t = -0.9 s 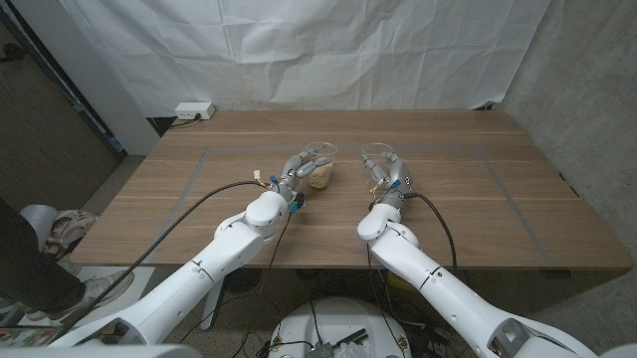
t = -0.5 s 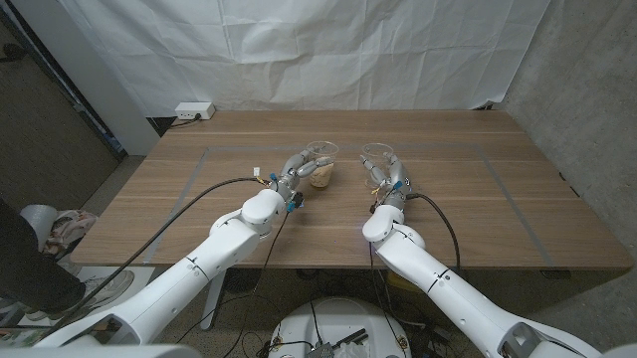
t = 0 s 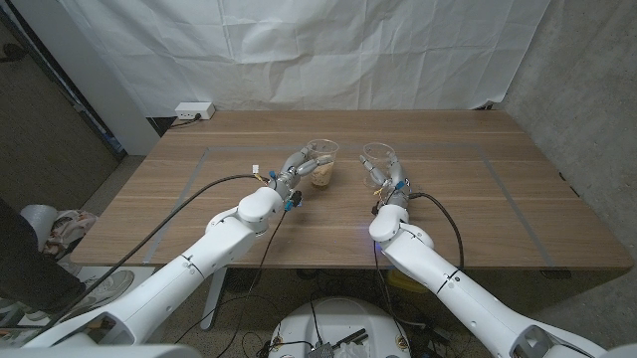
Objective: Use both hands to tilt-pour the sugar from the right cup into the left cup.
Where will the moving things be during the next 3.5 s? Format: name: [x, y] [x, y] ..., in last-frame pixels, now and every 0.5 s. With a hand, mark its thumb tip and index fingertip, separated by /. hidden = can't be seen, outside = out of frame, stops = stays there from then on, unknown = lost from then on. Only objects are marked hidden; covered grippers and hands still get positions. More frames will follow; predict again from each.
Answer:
left robot hand: [333, 158]/[314, 146] [334, 156]/[314, 144] [334, 154]/[314, 142] [330, 150]/[311, 139] [327, 145]/[308, 136] [322, 140]/[304, 130] [316, 134]/[300, 124] [312, 129]/[297, 119]
right robot hand: [360, 156]/[385, 152] [360, 157]/[387, 152] [360, 156]/[389, 152] [362, 153]/[386, 151] [365, 149]/[383, 149] [369, 141]/[385, 141] [373, 132]/[388, 131] [376, 124]/[390, 123]

